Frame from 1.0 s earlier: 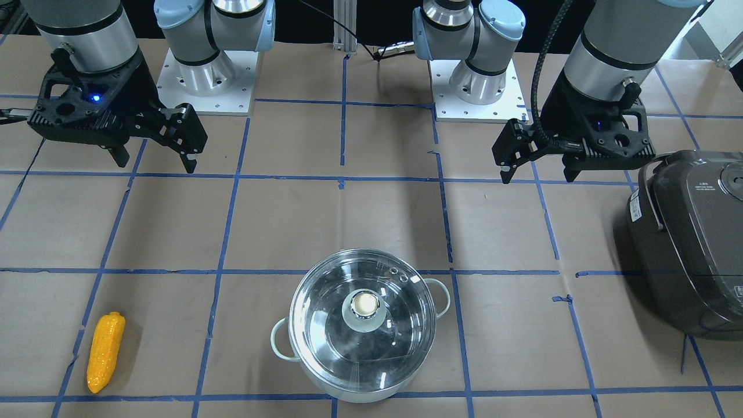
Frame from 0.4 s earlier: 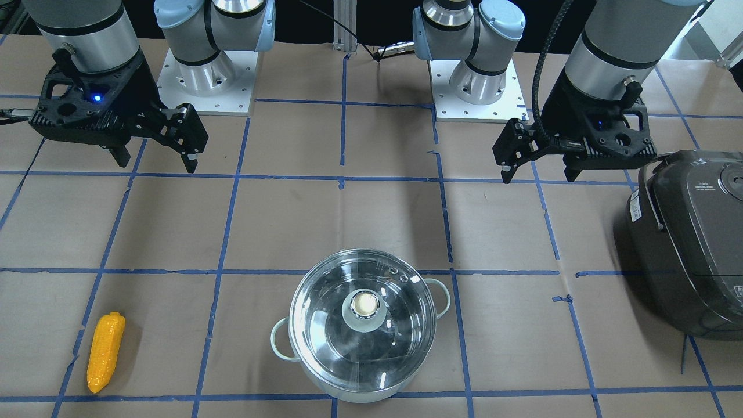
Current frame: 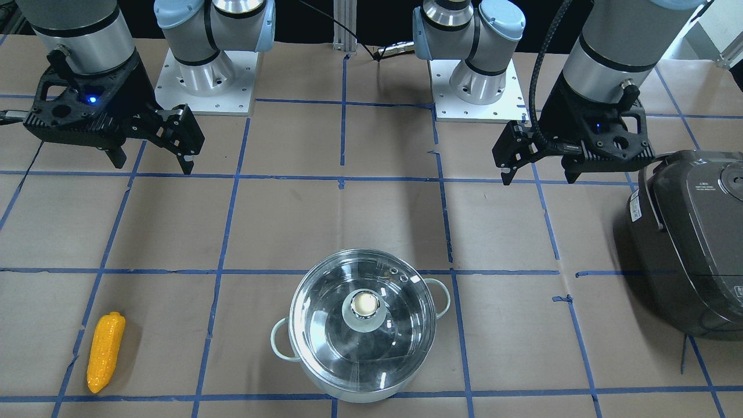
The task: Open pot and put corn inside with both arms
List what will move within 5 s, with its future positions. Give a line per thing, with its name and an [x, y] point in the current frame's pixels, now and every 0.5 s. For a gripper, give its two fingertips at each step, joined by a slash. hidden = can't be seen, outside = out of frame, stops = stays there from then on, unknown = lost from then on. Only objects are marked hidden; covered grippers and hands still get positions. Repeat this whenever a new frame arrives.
glass pot lid: [362, 319] [362, 319] [362, 319] [362, 319] [362, 319] [362, 319] [362, 318] [414, 316] [510, 313] [539, 331] [535, 343]
yellow corn cob: [106, 352] [106, 352] [106, 352] [106, 352] [107, 337] [108, 314] [110, 291] [172, 292] [285, 312] [347, 323] [361, 324]
robot's left gripper: [564, 181]/[506, 183] [542, 215]/[480, 215] [450, 289]/[387, 286] [408, 324]/[350, 322] [396, 324]/[339, 323] [388, 316]/[334, 316] [376, 315]/[346, 315] [404, 295]/[373, 293] [530, 307]/[499, 306] [568, 329]/[541, 329] [552, 342]/[527, 343]
robot's right gripper: [189, 173]/[127, 168] [134, 212]/[69, 206] [90, 305]/[35, 299] [118, 348]/[71, 344] [128, 354]/[93, 353] [118, 349]/[98, 348] [121, 309]/[98, 310] [167, 276]/[142, 277] [293, 302]/[269, 306] [366, 319]/[345, 323] [372, 323]/[353, 327]

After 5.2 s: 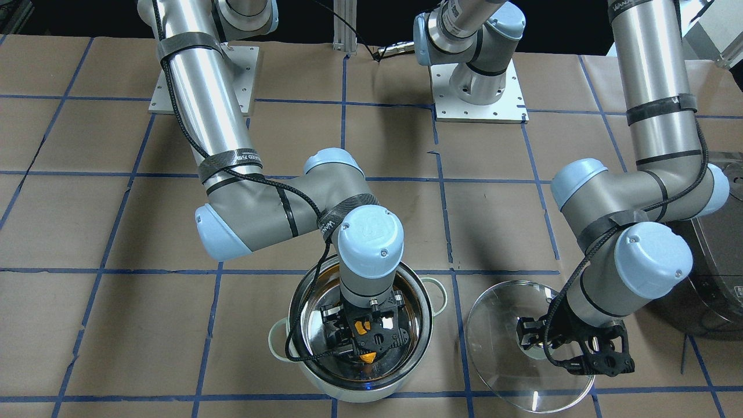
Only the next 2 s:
robot's left gripper: [549, 343]/[524, 344] [558, 342]/[516, 344] [573, 310]/[524, 311] [570, 208]/[515, 206] [545, 181]/[488, 176]
robot's right gripper: [371, 322]/[352, 327] [383, 311]/[340, 320] [354, 244]/[302, 252] [230, 167]/[174, 166] [216, 143]/[158, 139]

